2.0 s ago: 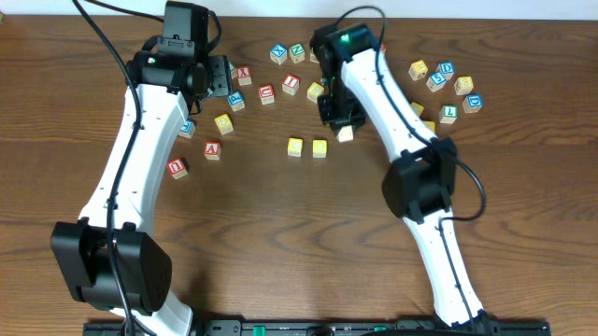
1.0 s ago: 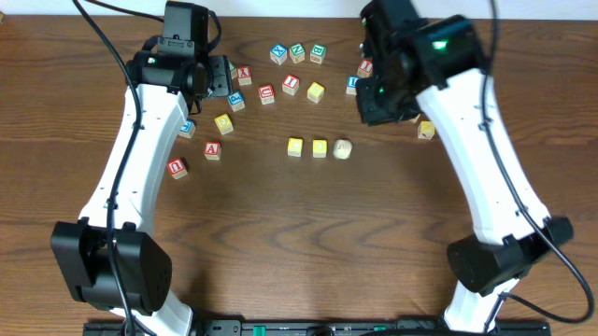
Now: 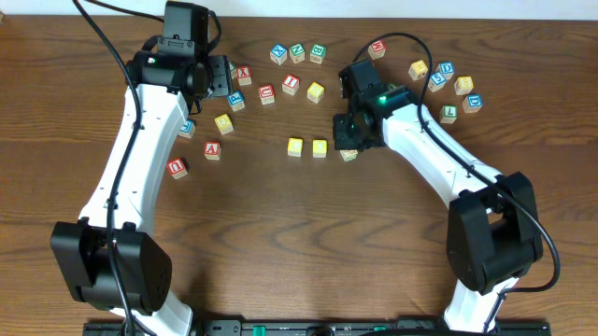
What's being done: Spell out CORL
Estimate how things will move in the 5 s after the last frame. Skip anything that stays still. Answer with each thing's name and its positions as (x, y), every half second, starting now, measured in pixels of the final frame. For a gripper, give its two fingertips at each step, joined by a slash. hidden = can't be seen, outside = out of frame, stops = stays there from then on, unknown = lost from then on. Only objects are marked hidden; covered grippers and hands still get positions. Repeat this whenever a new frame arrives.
green R letter block: (349, 151) (349, 151) hidden hidden hidden (364, 141) hidden hidden (368, 145) (360, 149) (351, 153)
robot's right gripper: (347, 139)/(347, 139) (341, 149)/(341, 149) (350, 157)/(350, 157) (369, 149)/(369, 149) (360, 132)/(360, 132) (359, 137)/(359, 137) (353, 152)/(353, 152) (350, 154)/(350, 154) (386, 123)/(386, 123) (376, 138)/(376, 138) (361, 151)/(361, 151)

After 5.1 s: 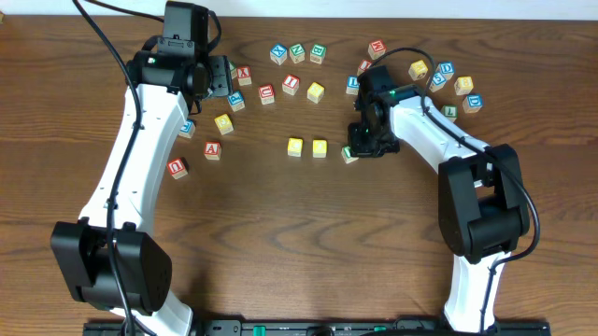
green R letter block: (349, 154) (342, 155) (337, 155) hidden hidden hidden hidden hidden (336, 146) stops
robot's right gripper: (361, 153)/(361, 153) (349, 159)/(349, 159) (352, 164)/(352, 164) (342, 175)/(343, 175) (339, 171)/(341, 171) (335, 162)/(339, 162) (334, 156)/(338, 156) (345, 143)/(354, 144) (396, 103)/(433, 110) (426, 92)/(473, 101) (429, 84)/(475, 90)

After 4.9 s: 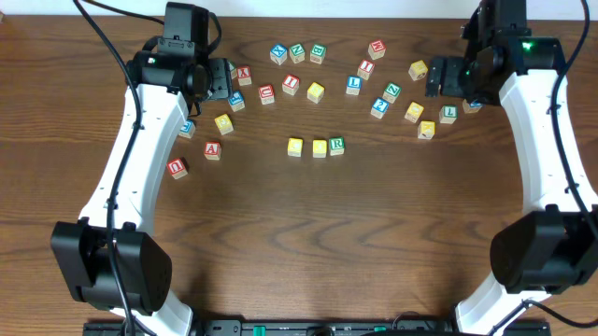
blue L letter block: (353, 85) (353, 85) (353, 85) (353, 85) (353, 85) (353, 85) (353, 85) (356, 83) (363, 77) (371, 71) (340, 93)
robot's right gripper: (429, 83)/(476, 90) (428, 90)/(474, 95) (418, 84)/(461, 90) (340, 75)/(376, 75) (342, 74)/(370, 77) (347, 78)/(367, 80) (347, 80)/(366, 81) (352, 84)/(363, 85) (356, 82)/(366, 82) (366, 67)/(378, 66) (379, 45)/(394, 44)

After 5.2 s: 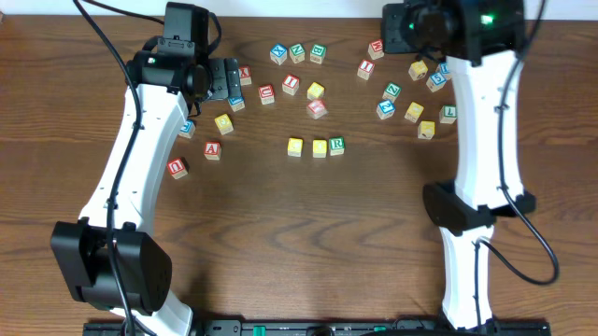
blue L letter block: (317, 108) (278, 109) stops
robot's right gripper: (385, 33)/(402, 32) (372, 56)/(389, 55) (289, 63)/(299, 62) (281, 95)/(281, 95) (282, 103)/(282, 103) (282, 106)/(282, 106) (288, 110)/(289, 110) (298, 106)/(298, 106) (284, 100)/(284, 100) stops

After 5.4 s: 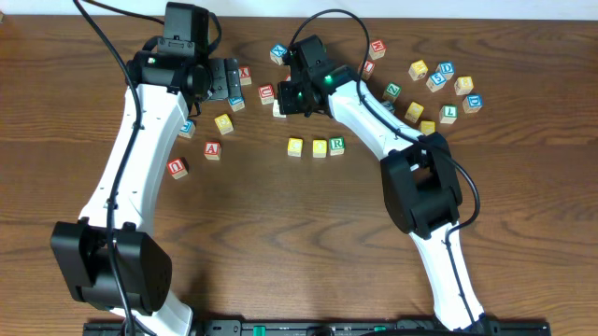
robot's right gripper: (283, 103)/(283, 103) (288, 105)/(288, 104) (299, 113)/(300, 113) (284, 96)/(301, 93) (273, 97)/(298, 95) (270, 106)/(291, 104) (278, 110)/(290, 107) (289, 113)/(300, 109) (292, 118)/(304, 111) (286, 111)/(300, 102) (291, 107)/(303, 99)

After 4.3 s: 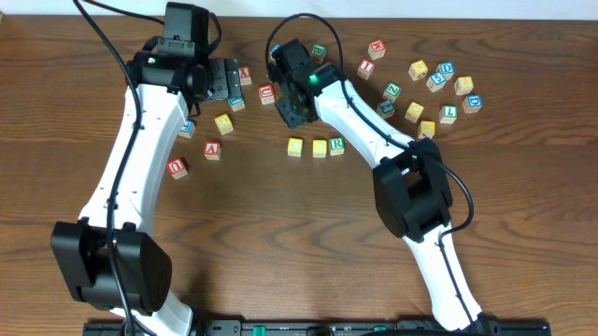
blue L letter block: hidden hidden hidden (298, 115) (304, 119) (309, 123) (327, 129) (348, 134) hidden (349, 137) (349, 138)
robot's right gripper: (287, 114)/(302, 104) (290, 108)/(303, 100) (291, 106)/(301, 100) (289, 108)/(302, 101) (289, 113)/(304, 104) (299, 122)/(314, 113) (327, 122)/(342, 114) (350, 135)/(367, 126) (351, 147)/(378, 132) (354, 109)/(382, 101) (339, 126)/(359, 131)

